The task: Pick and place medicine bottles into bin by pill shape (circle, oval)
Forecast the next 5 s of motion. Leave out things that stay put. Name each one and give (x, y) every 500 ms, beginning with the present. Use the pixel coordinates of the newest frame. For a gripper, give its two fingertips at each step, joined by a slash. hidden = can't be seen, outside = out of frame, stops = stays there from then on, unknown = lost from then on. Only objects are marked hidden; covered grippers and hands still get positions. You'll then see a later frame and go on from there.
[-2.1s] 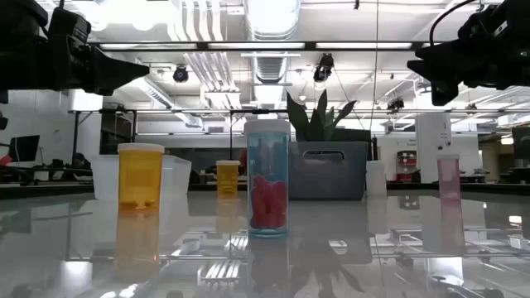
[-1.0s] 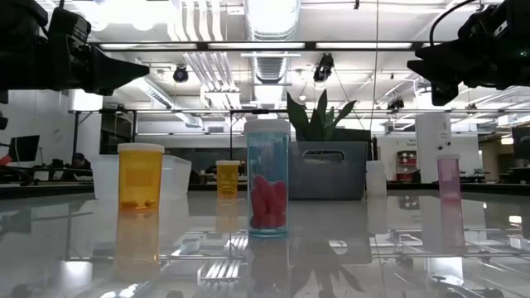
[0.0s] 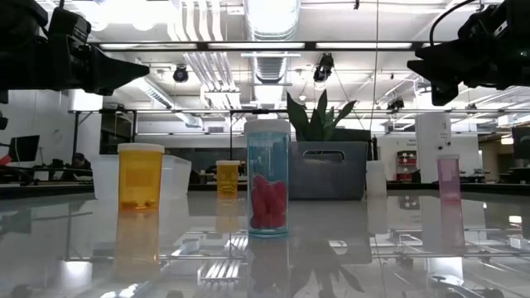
robot's left gripper: (150, 82)/(150, 82) (150, 82)/(150, 82) (150, 82)/(150, 82) (150, 73)/(150, 73) (146, 39)/(146, 39) (131, 4)/(131, 4) outside outside outside (139, 1)/(139, 1) (139, 1)/(139, 1)
robot's right gripper: (410, 75)/(404, 84) (410, 75)/(404, 84) (410, 75)/(404, 84) (410, 75)/(404, 84) (407, 71)/(403, 84) (399, 81)/(398, 91) (398, 69)/(398, 79) (385, 52)/(386, 61) (344, 46)/(347, 53) (297, 55)/(300, 59) (254, 74)/(257, 76)

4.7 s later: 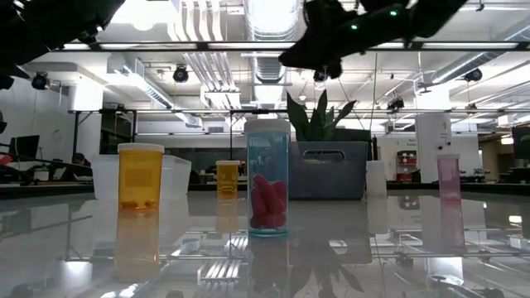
robot's left gripper: (139, 1)/(139, 1) (150, 4)/(150, 4) (207, 54)/(207, 54) (236, 98)/(236, 98) (219, 119)/(219, 119) (225, 135)/(225, 135) (234, 134)/(236, 134) (232, 159)/(233, 162) (227, 161)/(228, 164) (227, 160)/(228, 162) (231, 156)/(231, 158)
robot's right gripper: (276, 60)/(279, 64) (248, 79)/(249, 80) (279, 67)/(279, 68) (320, 46)/(319, 48) (353, 40)/(351, 42) (368, 32)/(367, 34) (372, 41)/(370, 42) stops

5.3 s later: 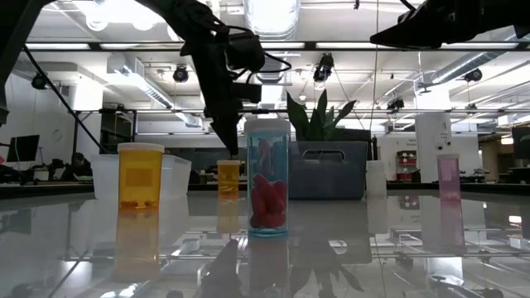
small amber pill bottle: (229, 179) (229, 179) (229, 179) (229, 179) (229, 175) (222, 149) (187, 118) (158, 143) hidden hidden hidden
robot's left gripper: (230, 150)/(232, 152) (228, 152)/(230, 154) (227, 160)/(230, 163) (224, 165)/(227, 168) (227, 164)/(228, 166) (221, 134)/(223, 136) (177, 104)/(183, 103) (152, 138)/(159, 139) (153, 155)/(163, 157) (155, 165)/(164, 168) (154, 165)/(164, 169)

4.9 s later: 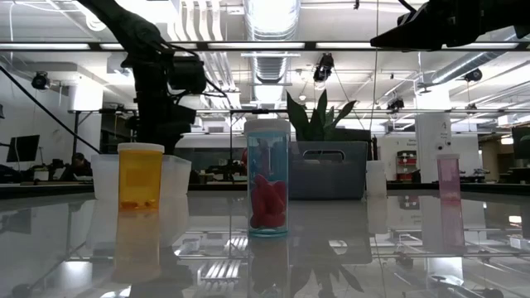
robot's left gripper: (155, 165)/(164, 168) (152, 161)/(163, 165) (167, 134)/(178, 134) (224, 74)/(228, 69) (230, 44)/(234, 46) (211, 38)/(216, 39) stops
robot's right gripper: (373, 43)/(371, 44) (373, 43)/(371, 44) (372, 42)/(370, 43) (371, 45)/(369, 47) (363, 71)/(362, 75) (337, 73)/(338, 76) (336, 84)/(337, 88) (372, 110)/(376, 112) (371, 138)/(381, 140) (370, 163)/(387, 163) (368, 171)/(383, 170)

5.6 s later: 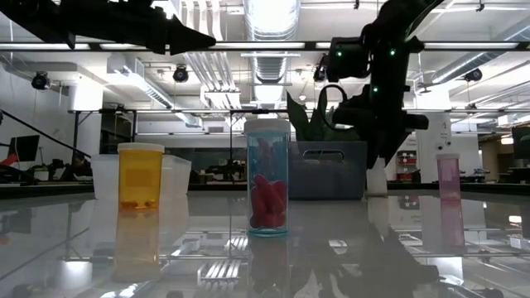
white pill bottle: (376, 176) hidden hidden hidden hidden (329, 58) (306, 24) hidden hidden hidden hidden
robot's right gripper: (371, 168)/(381, 167) (353, 84)/(357, 93) outside outside outside (326, 48)/(336, 55) (307, 6)/(311, 20) (318, 73)/(326, 81) (308, 136)/(317, 139) (298, 156)/(307, 158) (290, 165)/(299, 167)

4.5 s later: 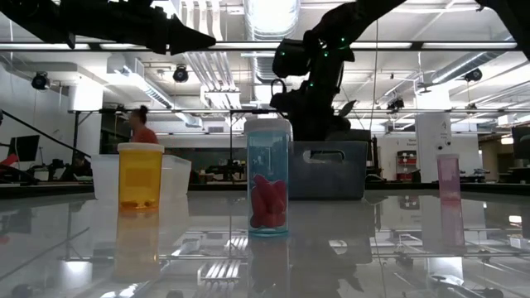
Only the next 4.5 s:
robot's left gripper: (208, 38)/(213, 41) (208, 38)/(213, 41) (208, 38)/(213, 41) (208, 38)/(213, 41) (207, 39)/(213, 40) (209, 42)/(214, 32) (212, 28)/(214, 7) (241, 21)/outside (162, 87)/(181, 62) (125, 117)/(157, 105)
robot's right gripper: (298, 156)/(307, 158) (290, 165)/(299, 167) (287, 164)/(300, 167) (295, 146)/(307, 149) (315, 101)/(322, 107) (327, 58)/(323, 66) (357, 24)/(352, 32) (372, 8)/(367, 16) (369, 21)/(365, 25) (369, 23)/(366, 26)

